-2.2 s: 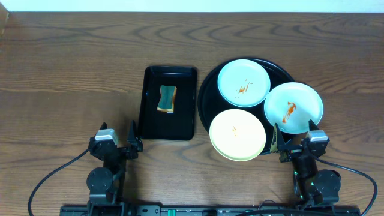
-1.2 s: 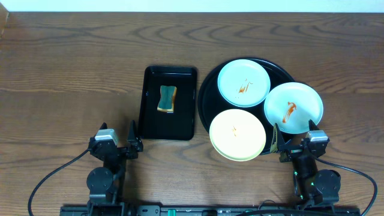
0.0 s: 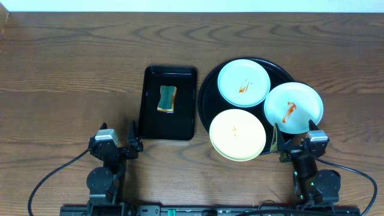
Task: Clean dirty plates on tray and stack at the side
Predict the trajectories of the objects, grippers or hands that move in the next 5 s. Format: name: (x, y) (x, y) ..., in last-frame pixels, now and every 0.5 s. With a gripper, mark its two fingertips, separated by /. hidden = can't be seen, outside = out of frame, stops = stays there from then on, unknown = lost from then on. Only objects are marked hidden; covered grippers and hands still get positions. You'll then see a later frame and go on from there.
robot's left gripper: (105, 126)/(132, 124) (105, 126)/(132, 124) (105, 126)/(132, 124) (105, 126)/(132, 124) (105, 126)/(132, 124) (108, 128)/(133, 125) (109, 128)/(134, 124) (108, 130)/(133, 125) (108, 127)/(133, 121) (110, 122)/(135, 117) (112, 120)/(137, 114)
robot's right gripper: (276, 124)/(308, 121) (276, 124)/(308, 121) (276, 124)/(308, 121) (276, 124)/(308, 121) (276, 124)/(308, 121) (276, 124)/(308, 121) (276, 124)/(308, 121) (276, 124)/(308, 121) (277, 125)/(308, 125) (276, 122)/(307, 122) (271, 117)/(301, 119)

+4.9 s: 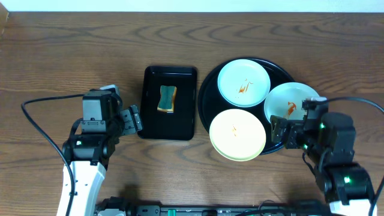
robot's left gripper: (111, 118)/(137, 113) (112, 119)/(137, 114) (114, 108)/(137, 103) (141, 87)/(161, 87) (162, 99)/(176, 100) (167, 101)/(168, 101) (163, 100)/(165, 100) (173, 104)/(174, 104) (165, 110)/(166, 110) (169, 102)/(171, 102) (169, 103)/(170, 103)
robot's right gripper: (272, 117)/(302, 118) (268, 119)/(297, 120) (267, 119)/(292, 120) (263, 121)/(286, 122) (262, 121)/(286, 122) (263, 121)/(285, 122) (263, 121)/(285, 122) (263, 122)/(285, 123) (263, 123)/(285, 123) (262, 133)/(278, 135) (258, 137)/(267, 139)

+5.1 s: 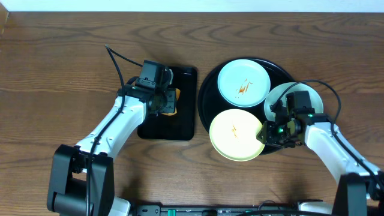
green and yellow sponge: (170, 102) (170, 103) (174, 86) (177, 69) (178, 62) (178, 62) (178, 62) (177, 64) (172, 87) (168, 104) (197, 112)
robot's left gripper: (169, 103)/(170, 103) (168, 104)/(170, 104) (169, 102)/(170, 103) (174, 70)/(175, 70) (173, 65)/(174, 65) (173, 65)/(174, 65) (173, 64)/(174, 65) (173, 64)/(174, 64) (169, 90)/(170, 90) (165, 107)/(167, 107) (180, 98)/(181, 98)
robot's right gripper: (258, 136)/(265, 138) (260, 133)/(260, 133) stops

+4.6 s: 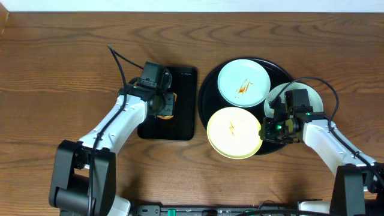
green and yellow sponge: (167, 106) (204, 114) (236, 124) (242, 136) (224, 119) (198, 99) (170, 86) (159, 87) (159, 93) stops
yellow plate: (235, 133) (235, 133) (235, 133) (236, 132) (235, 132) (234, 132) (239, 124) (248, 111) (257, 97) (264, 91) (292, 83)
robot's left gripper: (165, 107)/(167, 107) (191, 98)/(192, 98) (236, 126)/(237, 127) (244, 140)/(245, 141) (219, 119)/(220, 119) (202, 92)/(203, 92) (161, 84)/(162, 84) (156, 89)/(158, 89) (157, 96)/(159, 96) stops
robot's right gripper: (260, 133)/(260, 133) (260, 133)/(260, 133) (260, 133)/(260, 133) (260, 133)/(260, 133) (260, 134)/(260, 134) (260, 134)/(260, 134) (261, 125)/(261, 125) (291, 106)/(291, 106) (285, 85)/(285, 85) (284, 83)/(284, 83) (320, 82)/(320, 82)

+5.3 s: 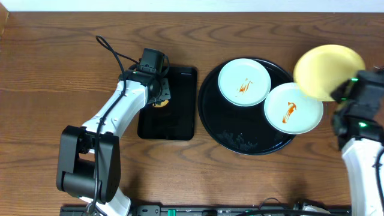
green and yellow sponge: (160, 95) (160, 95) (160, 95) (160, 96) (160, 96) (160, 96) (162, 96) (190, 99) (224, 115) (250, 141) (241, 127)
yellow plate: (329, 73) (363, 94) (345, 98) (335, 95) stops
light blue plate: (293, 108) (293, 108) (293, 108) (293, 108) (291, 110) (292, 111) (276, 114) (255, 125) (250, 133) stops
robot's left gripper: (158, 96)/(159, 96) (158, 96)/(159, 96) (158, 96)/(159, 96) (158, 96)/(159, 96) (158, 97)/(159, 96) (158, 97)/(159, 97) (158, 97)/(159, 97) (186, 94)/(187, 94) (237, 115)/(238, 116) (254, 144)/(255, 144) (237, 126)/(238, 126)
robot's right gripper: (361, 90)/(361, 90) outside (366, 114)/(366, 115) (329, 101)/(333, 105) (316, 110)/(319, 113) (315, 125)/(315, 125) (307, 117)/(307, 117) (278, 130)/(278, 130) (277, 139)/(277, 139) stops

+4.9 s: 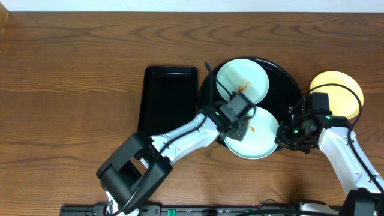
green and yellow sponge: (239, 126) (251, 129) (251, 126) (237, 117) (230, 112) (230, 112) (228, 110) (215, 100) (199, 96) (183, 92) (173, 91)
light blue plate: (251, 132) (250, 134) (245, 133) (233, 127) (226, 123) (226, 123) (227, 125) (233, 125) (249, 116) (266, 107) (281, 102)
light blue plate: (242, 83) (242, 83) (244, 83) (252, 83) (260, 85) (260, 85) (260, 85) (259, 85) (257, 85) (254, 85) (253, 85)
robot's left gripper: (239, 128)/(240, 128) (250, 115)/(251, 115) (257, 138)/(258, 138) (229, 114)/(230, 114) (228, 113)/(229, 114) (228, 113)/(229, 114) (226, 113)/(227, 113) (211, 93)/(212, 94) (183, 86)/(184, 86) (170, 86)/(171, 86) (169, 90)/(170, 90)
robot's right gripper: (277, 140)/(277, 140) (277, 141)/(277, 141) (277, 143)/(277, 143) (277, 143)/(277, 143) (258, 127)/(264, 129) (248, 134)/(251, 135) (251, 134)/(251, 134) (255, 135)/(255, 135) (271, 120)/(271, 120) (286, 123)/(286, 123) (311, 100)/(311, 100)

